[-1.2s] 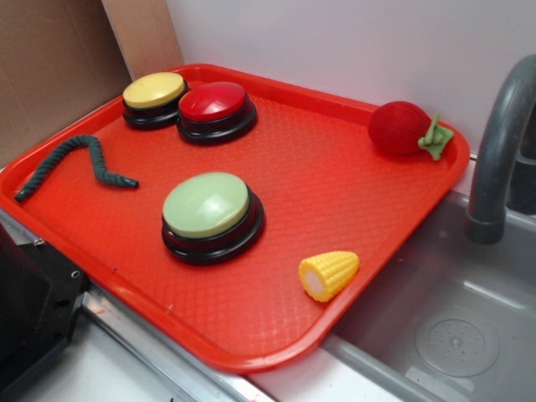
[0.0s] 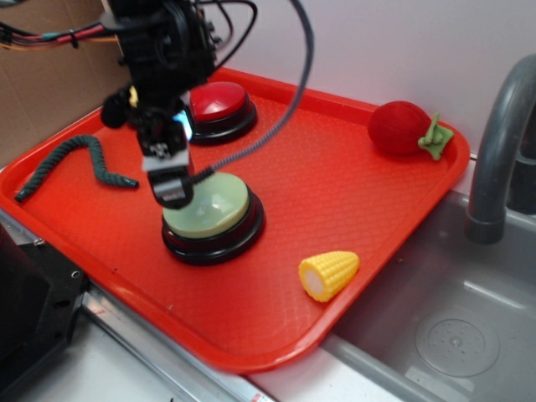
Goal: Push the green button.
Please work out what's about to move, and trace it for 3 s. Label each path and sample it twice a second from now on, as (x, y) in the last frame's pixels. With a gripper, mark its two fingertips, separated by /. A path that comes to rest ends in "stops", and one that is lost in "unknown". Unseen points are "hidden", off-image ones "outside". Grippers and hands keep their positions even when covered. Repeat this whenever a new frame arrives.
robot's right gripper: (193, 145)/(192, 191) (216, 176)/(217, 226) (223, 180)/(226, 227) (196, 147)/(198, 193) (171, 118)/(175, 164) (150, 98)/(155, 142) (129, 81)/(135, 124)

